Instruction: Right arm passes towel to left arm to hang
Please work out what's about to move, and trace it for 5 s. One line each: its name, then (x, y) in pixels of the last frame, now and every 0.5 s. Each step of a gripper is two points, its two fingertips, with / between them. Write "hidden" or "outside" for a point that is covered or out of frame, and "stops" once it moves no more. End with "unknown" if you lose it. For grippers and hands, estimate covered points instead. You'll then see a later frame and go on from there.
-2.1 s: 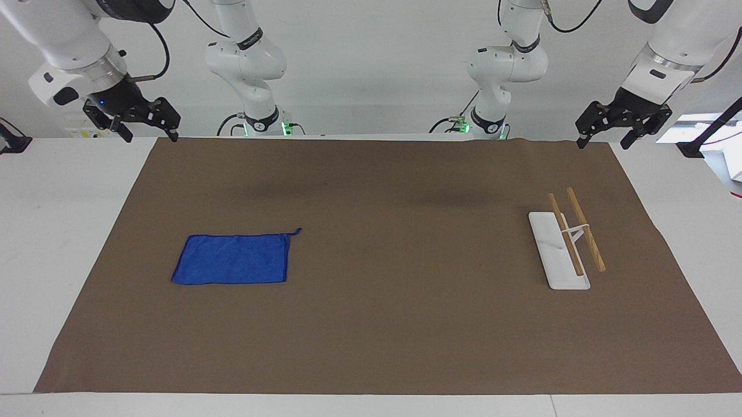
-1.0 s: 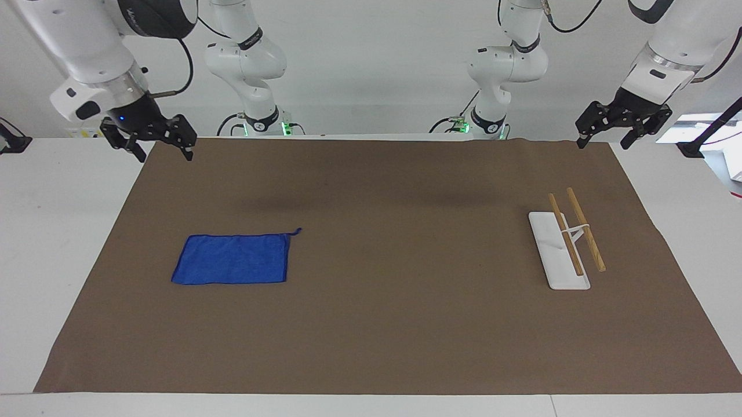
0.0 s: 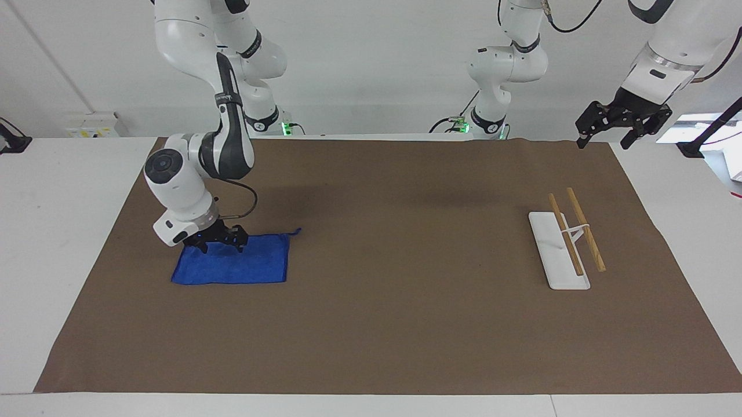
blue towel: (232, 258) (232, 258) (240, 260) (270, 254) (318, 230) (374, 210) (403, 209) (415, 208) (417, 205) stops
robot's left gripper: (583, 146)/(624, 146) (583, 146)/(624, 146) (583, 146)/(624, 146) (583, 146)/(624, 146) (581, 145)/(621, 146) (537, 154)/(564, 141) (461, 177)/(473, 159) (447, 205)/(452, 186) (439, 212)/(439, 191) (438, 209)/(438, 200) (438, 205)/(438, 205)
robot's right gripper: (207, 252)/(240, 251) (218, 258)/(239, 256) (229, 258)/(231, 258) (252, 242)/(254, 241) (317, 216)/(319, 216) (370, 195)/(372, 196) (401, 199)/(402, 200) (410, 197)/(411, 198) (417, 192)/(418, 194) stops

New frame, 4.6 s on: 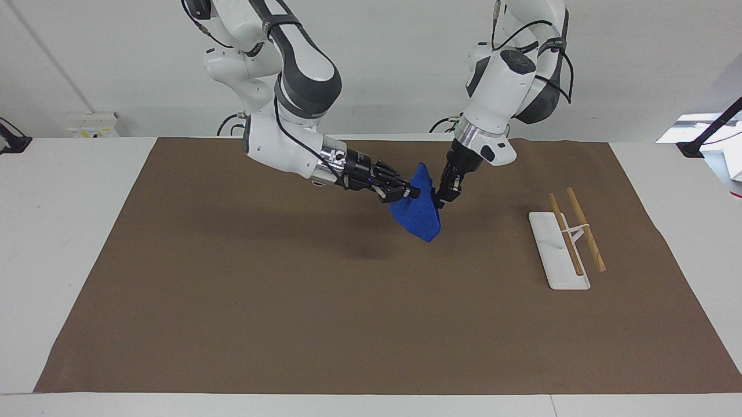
blue towel: (417, 205) (421, 205) (424, 205) (429, 204) (428, 208) (427, 223) (448, 230) (502, 221) (569, 220) (599, 226) (602, 233)
robot's left gripper: (438, 208)/(438, 202) (438, 205)/(438, 205) (442, 206)/(442, 205) (461, 209)/(461, 209) (460, 209)/(460, 209) (460, 209)/(460, 209) (461, 204)/(461, 204) (520, 184)/(520, 184) (599, 186)/(599, 186) (657, 197)/(657, 197) (677, 217)/(677, 217)
robot's right gripper: (417, 192)/(418, 194) (422, 191)/(423, 192) (422, 191)/(423, 192) (422, 191)/(423, 192) (422, 190)/(423, 193) (397, 193)/(412, 204) (348, 213)/(377, 219) (261, 214)/(298, 217) (168, 172)/(210, 177) (137, 148)/(181, 152) (143, 148)/(187, 151)

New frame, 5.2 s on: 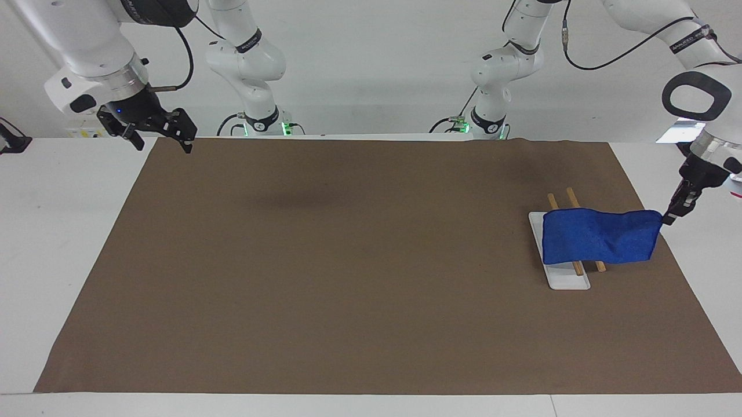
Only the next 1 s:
blue towel: (599, 235) (590, 237) (577, 239)
robot's left gripper: (668, 223)/(668, 222) (648, 228)/(649, 227) (640, 234)/(646, 222)

